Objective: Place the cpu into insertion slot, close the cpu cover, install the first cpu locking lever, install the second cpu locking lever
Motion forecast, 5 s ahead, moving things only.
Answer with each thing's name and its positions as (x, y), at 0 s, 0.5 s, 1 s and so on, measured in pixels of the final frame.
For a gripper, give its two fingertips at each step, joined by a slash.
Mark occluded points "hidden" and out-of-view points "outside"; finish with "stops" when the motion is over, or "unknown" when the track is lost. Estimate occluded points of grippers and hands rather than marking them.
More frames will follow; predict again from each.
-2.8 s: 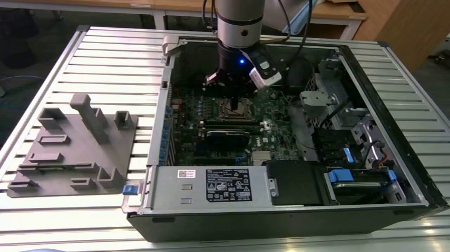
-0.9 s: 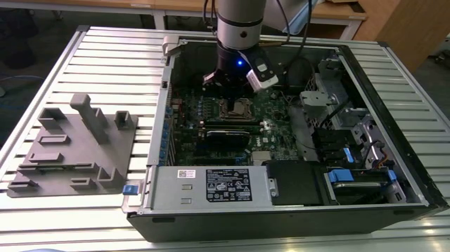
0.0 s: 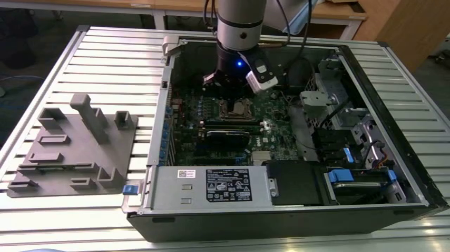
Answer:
gripper: (230, 114)/(230, 114) (229, 114)/(229, 114) (229, 115)/(228, 115) (229, 117)/(228, 117) (228, 118)/(228, 118) (227, 119)/(227, 119) (227, 119)/(227, 119) (227, 119)/(226, 120) (226, 121)/(225, 121) (224, 122)/(224, 122) (223, 123)/(223, 123)

